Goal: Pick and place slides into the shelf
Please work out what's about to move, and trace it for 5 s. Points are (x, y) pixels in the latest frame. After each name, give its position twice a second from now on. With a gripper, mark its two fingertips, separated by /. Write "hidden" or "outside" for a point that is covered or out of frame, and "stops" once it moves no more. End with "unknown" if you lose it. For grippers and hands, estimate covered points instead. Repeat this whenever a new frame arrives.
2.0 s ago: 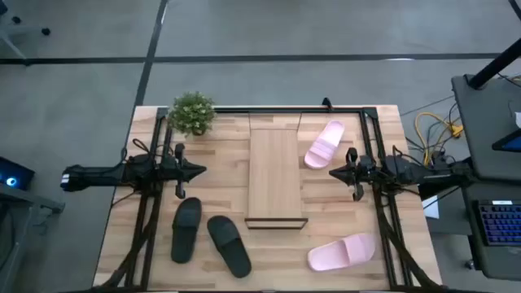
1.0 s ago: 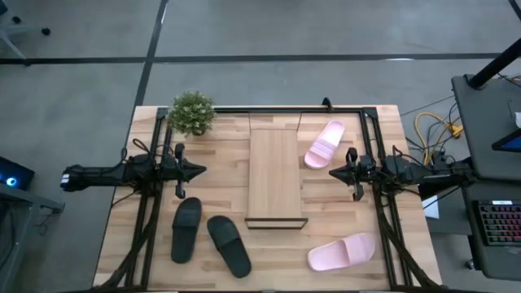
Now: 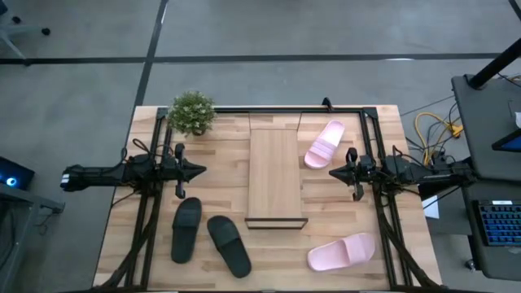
robot's left gripper: (207, 170)/(207, 170) (207, 170)/(207, 170) (207, 170)/(207, 170) (207, 168)/(207, 168) (203, 158)/(203, 158) (193, 147)/(193, 147) (197, 142)/(197, 143) (203, 137)/(202, 141) (200, 131)/(200, 134) stops
robot's right gripper: (329, 173)/(329, 172) (329, 173)/(329, 172) (329, 173)/(329, 172) (329, 172)/(329, 172) (329, 168)/(329, 168) (344, 154)/(344, 154) (340, 152)/(339, 149) (335, 151)/(336, 146) (325, 150)/(325, 148) (318, 160)/(320, 155) (326, 176)/(332, 173)

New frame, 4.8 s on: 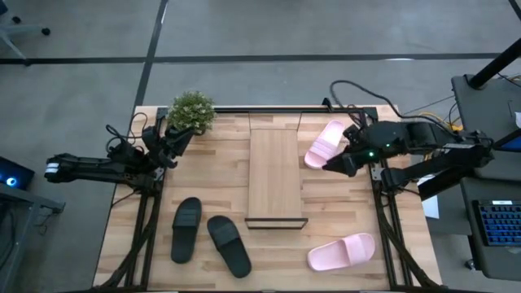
robot's left gripper: (200, 131)/(200, 134) (205, 133)/(205, 137) (207, 134)/(207, 137) (208, 135)/(209, 138) (211, 137)/(212, 140) (214, 138)/(215, 141) stops
robot's right gripper: (322, 168)/(327, 164) (333, 196)/(338, 193) (347, 216)/(356, 213) (360, 230)/(370, 227) (359, 238)/(370, 234) (353, 241)/(363, 237) (354, 246)/(363, 241) (353, 246)/(362, 241) (353, 247)/(360, 242) (351, 250)/(358, 245) (353, 252)/(361, 246)

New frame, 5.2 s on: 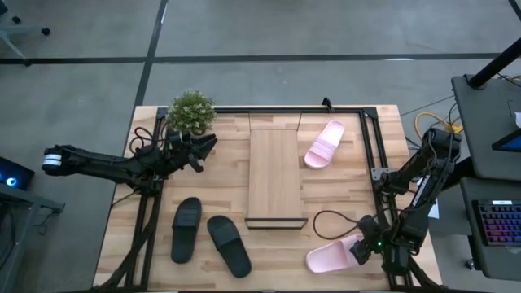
pink slide sandal: (340, 254) (340, 254) (338, 259) (334, 260) (330, 261) (328, 263) (326, 264) (322, 264) (321, 268) stops
robot's right gripper: (353, 252)/(361, 246) (356, 254)/(363, 247) (351, 259)/(358, 253) (346, 256)/(352, 251) (348, 255)/(349, 254) (348, 255)/(349, 255) (344, 258)/(345, 256) (336, 256)/(339, 253) (336, 262)/(338, 259) (335, 269)/(336, 267) (336, 267)/(336, 267)

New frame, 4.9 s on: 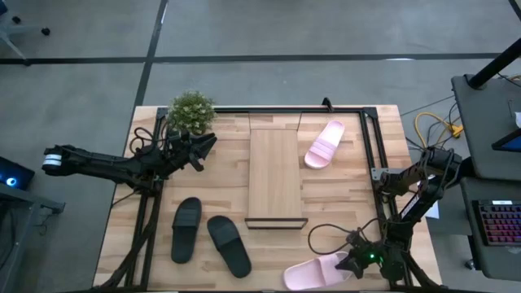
pink slide sandal: (319, 271) (322, 266) (323, 260) (321, 248) (316, 225) (308, 186) (298, 176) (291, 185) (284, 194) (283, 199) (282, 203)
robot's right gripper: (336, 267)/(336, 267) (337, 264)/(337, 264) (340, 257)/(340, 257) (344, 251)/(344, 251) (340, 225)/(340, 225) (328, 183)/(328, 183) (312, 174)/(312, 174) (299, 185)/(299, 185) (298, 192)/(298, 192) (301, 200)/(301, 200) (302, 201)/(302, 201)

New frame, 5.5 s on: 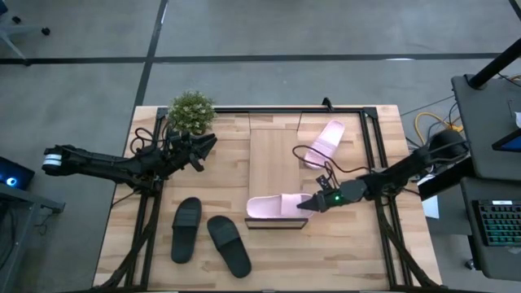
robot's left gripper: (215, 135)/(217, 138) (215, 135)/(217, 138) (215, 135)/(217, 138) (215, 135)/(217, 138) (215, 135)/(217, 138) (215, 135)/(217, 138) (216, 136)/(218, 139) (221, 140)/(222, 142) (227, 145)/(228, 147) stops
robot's right gripper: (297, 206)/(297, 206) (293, 211)/(293, 211) (294, 213)/(294, 213) (296, 215)/(298, 216) (302, 207)/(303, 206) (313, 187)/(312, 186) (338, 151)/(335, 147) (336, 135)/(337, 133) (345, 128)/(346, 129) (339, 125)/(343, 122) (316, 167)/(316, 163)

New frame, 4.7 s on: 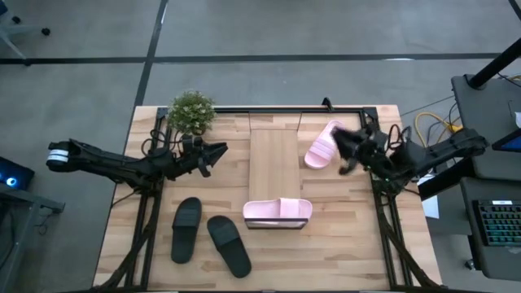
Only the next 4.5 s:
robot's right gripper: (330, 133)/(332, 129) (323, 148)/(325, 145) (325, 146)/(331, 141) (327, 144)/(336, 140) (319, 154)/(327, 149) (321, 157)/(328, 150) (323, 147)/(330, 142) (326, 144)/(332, 140) (323, 146)/(328, 142) (321, 151)/(325, 148)

